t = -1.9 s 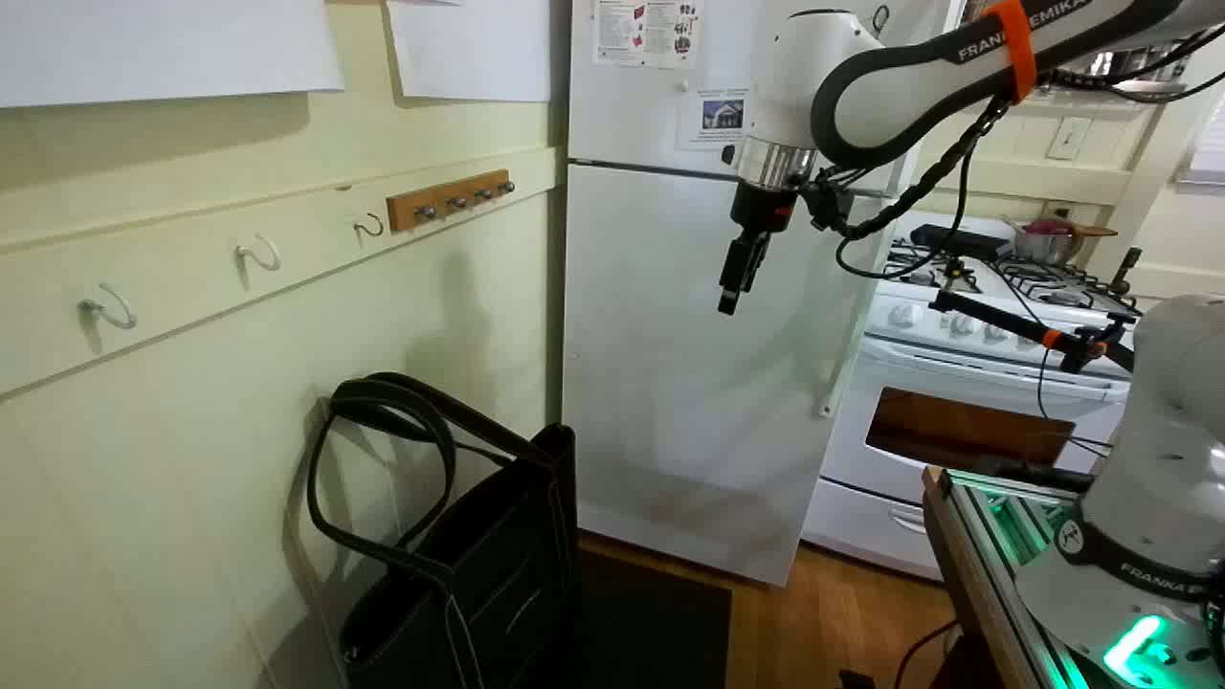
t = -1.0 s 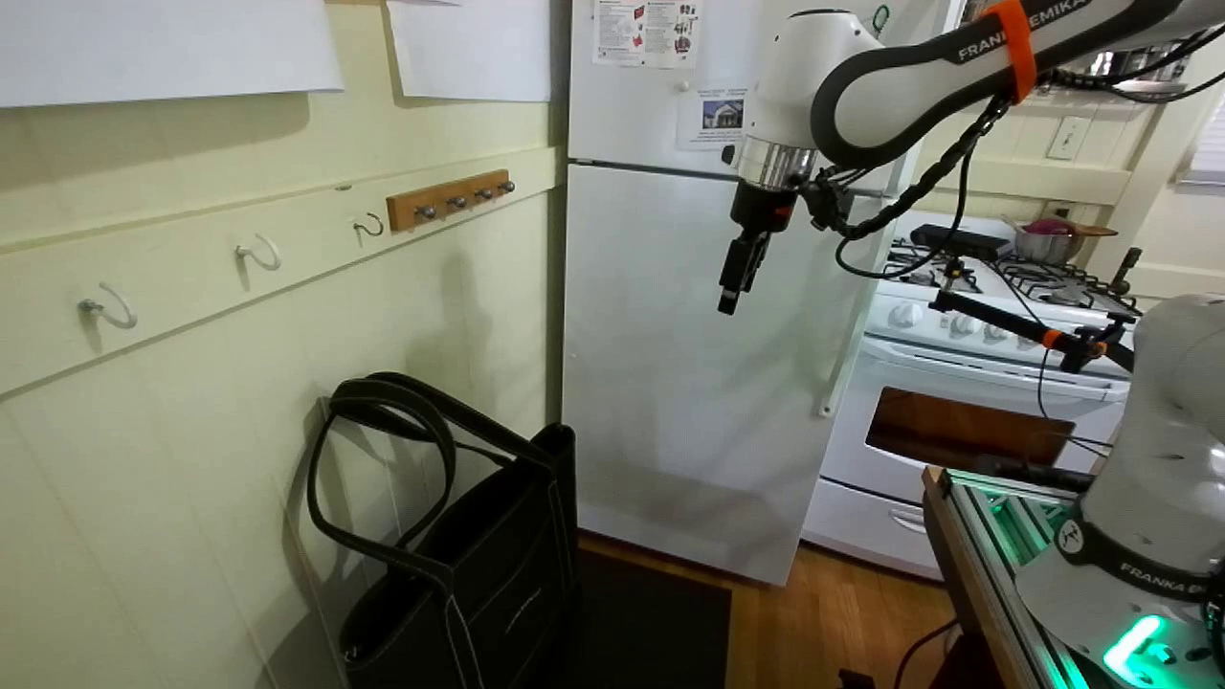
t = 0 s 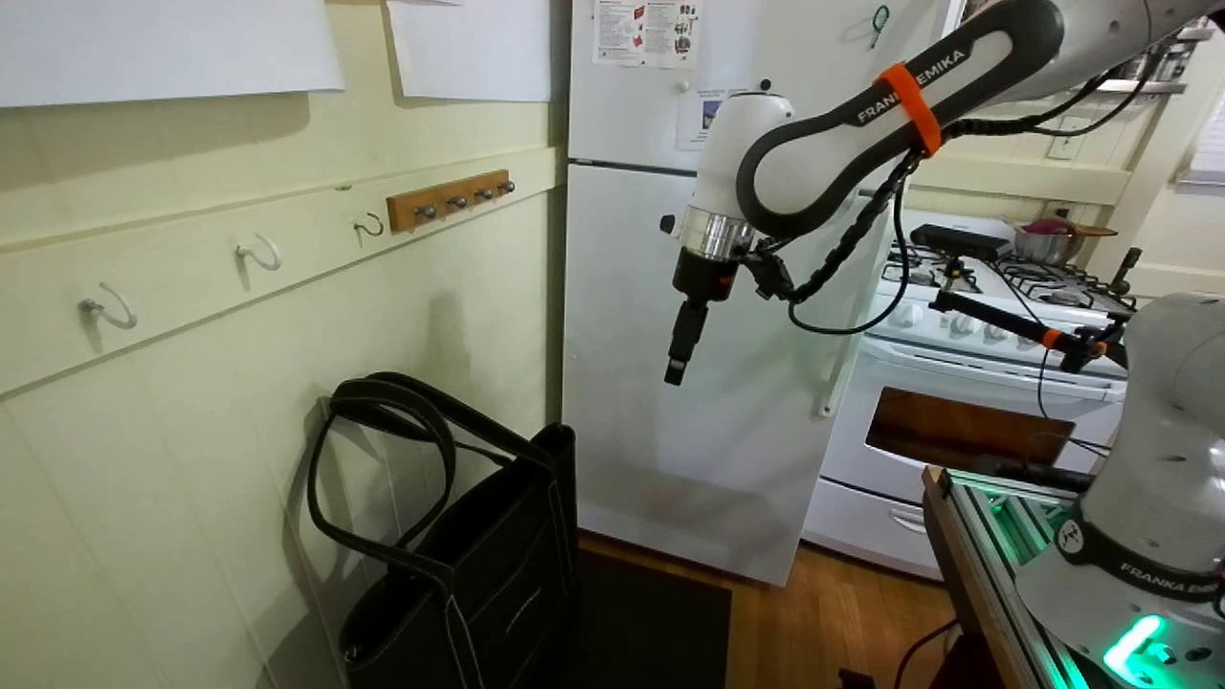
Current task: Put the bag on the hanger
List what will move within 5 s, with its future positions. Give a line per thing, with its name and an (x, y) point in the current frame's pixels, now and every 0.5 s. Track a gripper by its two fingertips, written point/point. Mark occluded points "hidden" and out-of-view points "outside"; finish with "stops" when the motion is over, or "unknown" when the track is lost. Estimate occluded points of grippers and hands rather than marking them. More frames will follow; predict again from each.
gripper: (678, 360)/(671, 385) (631, 381)/(626, 409) (625, 383)/(620, 410) (607, 388)/(600, 418) (560, 404)/(549, 437) (523, 404)/(512, 440) (494, 410)/(483, 448) (477, 424)/(466, 463) (464, 425)/(453, 459) (454, 452)/(450, 464) (448, 452)/(447, 454)

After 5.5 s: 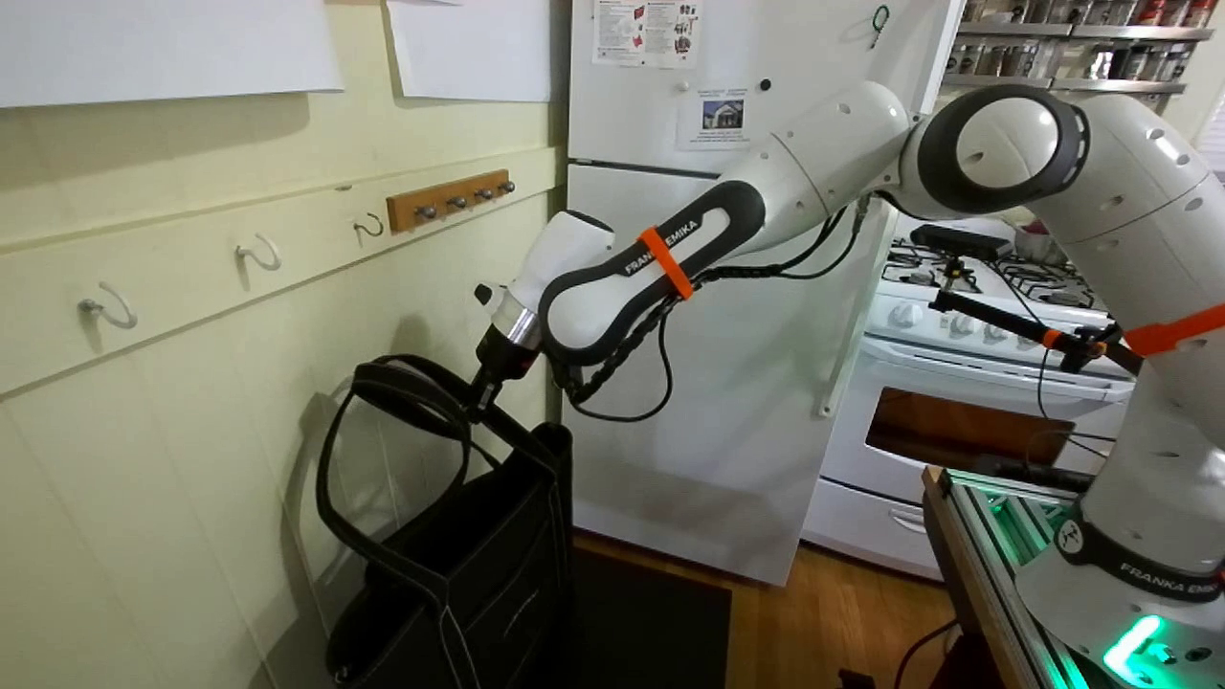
black tote bag: (467, 561) (481, 559) (509, 555) (558, 541) (563, 530) (548, 519) (513, 500) (459, 492) (445, 489) (435, 487) (419, 486)
gripper: (458, 432)/(457, 433) (501, 413)/(501, 414) (528, 404)/(528, 405) (544, 388)/(545, 389) (532, 384)/(532, 385) (517, 363)/(517, 364) (480, 327)/(479, 327) (440, 293)/(438, 293) (441, 305)/(440, 304) (405, 298)/(404, 297) (371, 295)/(369, 294)

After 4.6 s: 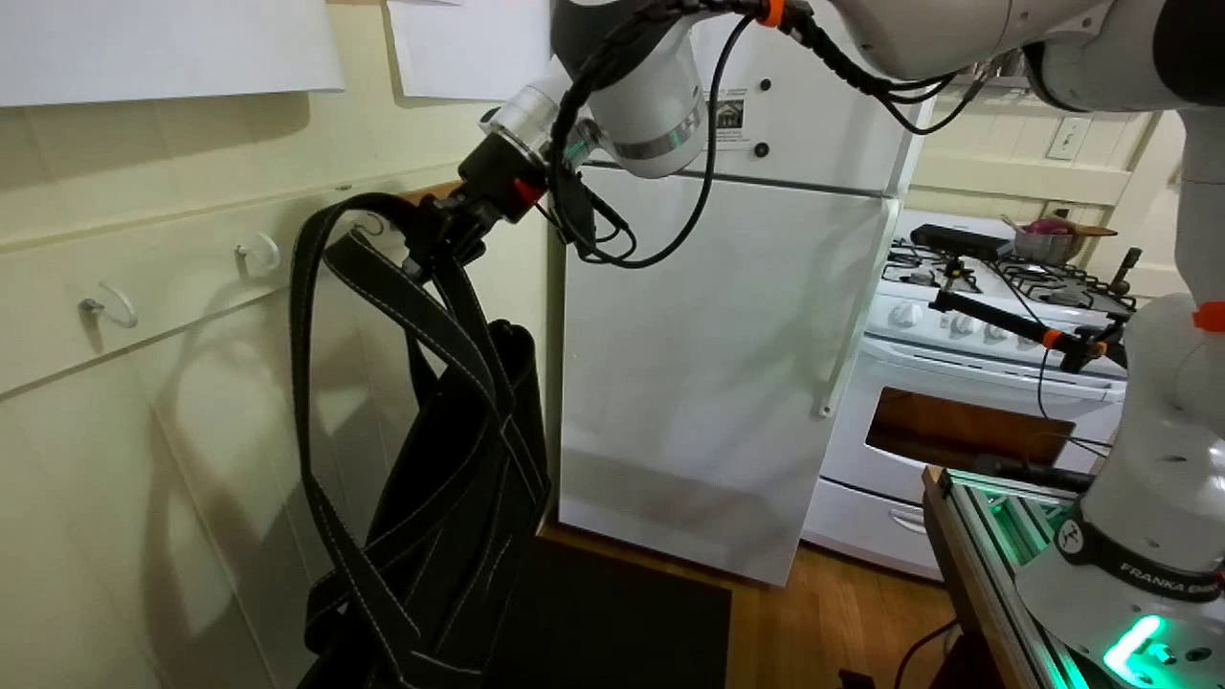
black tote bag: (433, 486) (416, 485) (400, 485) (388, 485) (394, 488) (373, 473) (377, 474) (378, 477) (379, 480) (370, 477) (368, 485)
gripper: (398, 298)/(396, 297) (366, 293)/(364, 292) (354, 280)/(352, 279) (354, 286)/(352, 285) (350, 291)/(347, 290) (337, 254)/(335, 253) (342, 271)/(340, 270) (339, 277)/(336, 276) (335, 284)/(333, 284) (313, 277)/(311, 277) (324, 296)/(322, 296)

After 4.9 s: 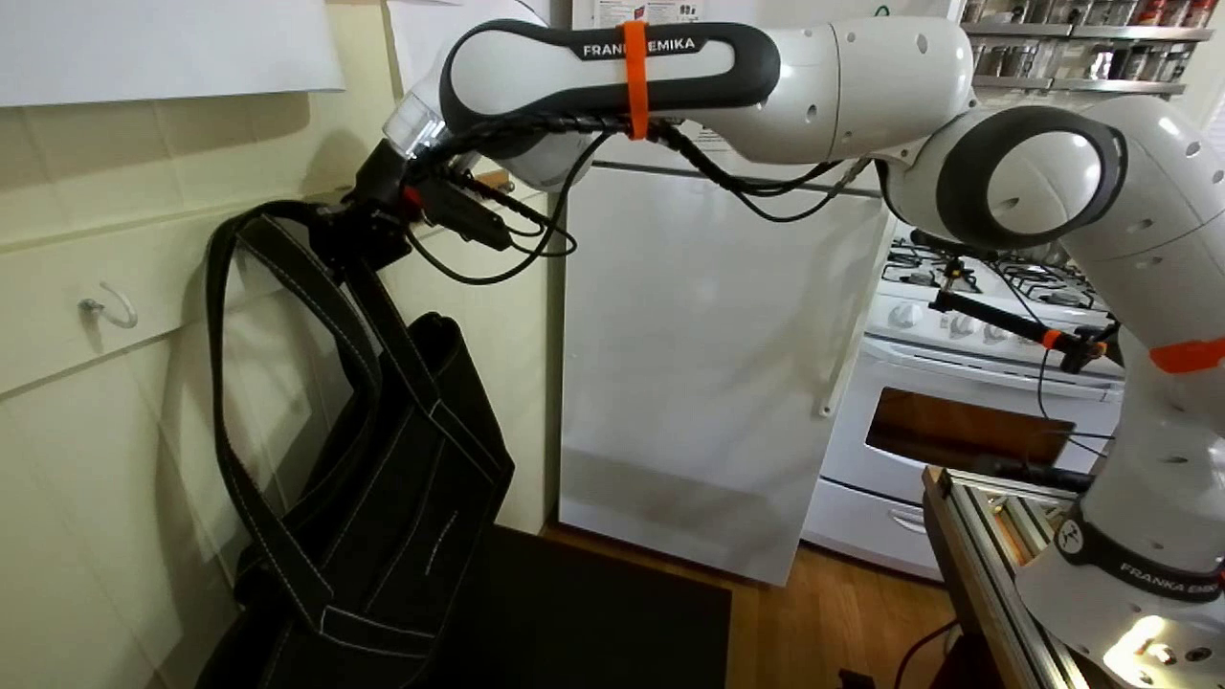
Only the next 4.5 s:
gripper: (322, 294)/(320, 293) (332, 299)/(325, 298) (367, 286)/(330, 284) (399, 277)/(338, 276) (421, 270)/(363, 268) (454, 252)/(401, 251) (471, 245)/(426, 245) (499, 257)/(464, 261) (542, 258)/(521, 265) (564, 267)/(549, 276)

